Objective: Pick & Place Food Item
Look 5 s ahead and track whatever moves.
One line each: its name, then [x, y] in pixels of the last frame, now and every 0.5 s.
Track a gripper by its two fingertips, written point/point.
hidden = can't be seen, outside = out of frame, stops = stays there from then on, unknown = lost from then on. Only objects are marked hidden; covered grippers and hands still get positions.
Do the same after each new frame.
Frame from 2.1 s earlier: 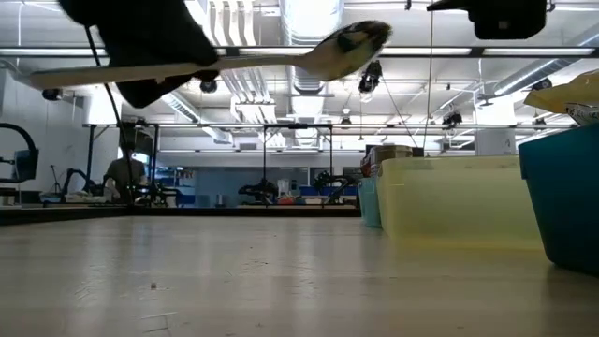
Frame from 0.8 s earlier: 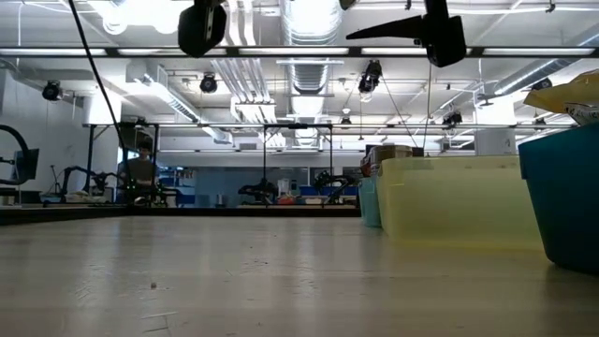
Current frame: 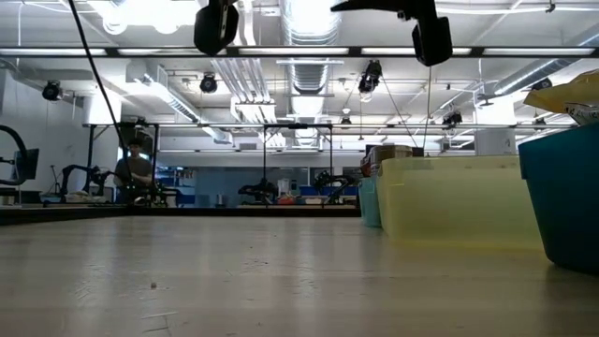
metal spoon with pale handle: hidden hidden hidden [365, 22] [458, 62] [497, 118] [501, 154] hidden hidden hidden hidden
robot's right gripper: outside/[330, 13] outside outside [353, 1]/[353, 2] [453, 62]/[453, 62] [487, 128]/[488, 129] [500, 189]/[500, 189] [516, 228]/[516, 228] [511, 228]/[512, 228] [507, 220]/[519, 224] [475, 161]/[494, 179]

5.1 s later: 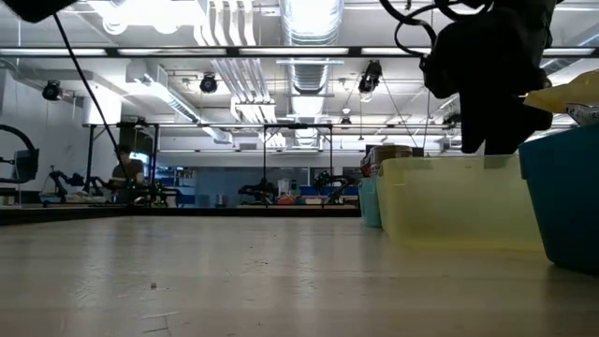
robot's right gripper: [469, 154]/[489, 173] [460, 153]/[484, 173] [456, 149]/[482, 171] [452, 147]/[478, 170] [450, 146]/[477, 170] [451, 146]/[477, 169] [451, 146]/[477, 169] [452, 146]/[476, 169] [453, 147]/[476, 169] [453, 146]/[477, 169] [442, 139]/[469, 166]

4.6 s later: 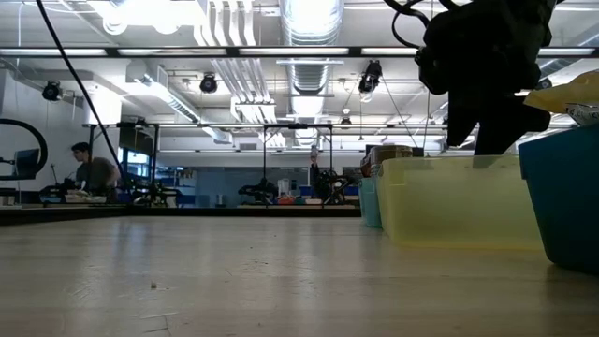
red spice tin with yellow lid: hidden hidden hidden [249, 48] [259, 43] [275, 35] [281, 23] [285, 7] hidden hidden hidden
robot's left gripper: outside outside [89, 99]/[44, 57] [245, 58]/[237, 12] [274, 67]/[269, 27] [288, 48]/[284, 3] [282, 40]/outside [273, 39]/outside outside outside outside
robot's right gripper: [453, 146]/[477, 169] [422, 122]/[448, 156] [379, 13]/[381, 79] outside/[347, 48] outside/[340, 48] outside/[291, 43] outside/[285, 29] outside/[288, 18] outside outside outside

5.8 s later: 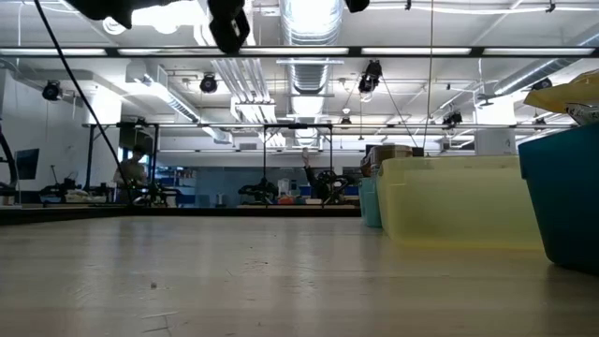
red spice tin with yellow lid: hidden [238, 1] [233, 0] [229, 0] [229, 3] [229, 5] [227, 2] [238, 3] [307, 21] [375, 38] [412, 74]
robot's left gripper: outside [246, 17]/outside [237, 12]/outside [234, 9]/outside [228, 20]/outside [225, 28]/outside [221, 22]/outside [224, 46]/outside outside outside outside
robot's right gripper: outside outside outside/[297, 5] outside outside/[255, 10] outside/[238, 16] outside/[239, 8] outside outside/[277, 13] [353, 18]/[366, 43] [424, 63]/[440, 75]

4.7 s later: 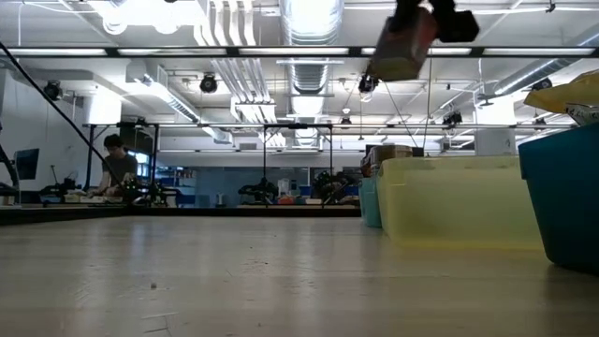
red spice tin with yellow lid: [402, 45] [418, 93] [434, 142] hidden hidden hidden hidden hidden hidden hidden hidden
robot's right gripper: [388, 31]/[402, 51] [440, 95]/[459, 104] [432, 151]/[452, 157] [427, 175]/[446, 178] [421, 193]/[440, 194] [412, 192]/[445, 194] [413, 189]/[446, 192] [413, 177]/[446, 182] [415, 129]/[447, 142] [414, 75]/[419, 82] outside

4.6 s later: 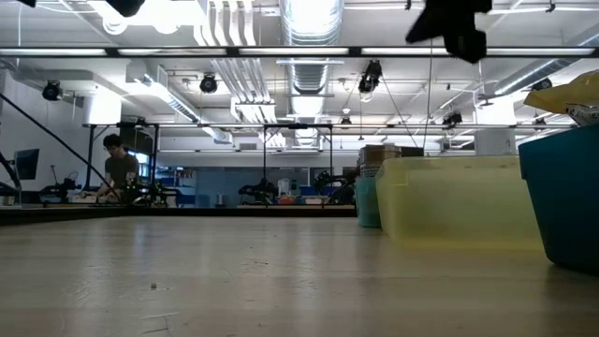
robot's left gripper: outside outside outside outside [128, 66]/[74, 21] [146, 107]/[111, 78] [147, 114]/[110, 89] stops
robot's right gripper: [409, 53]/[410, 55] outside outside outside outside outside outside [528, 3]/[524, 6] stops

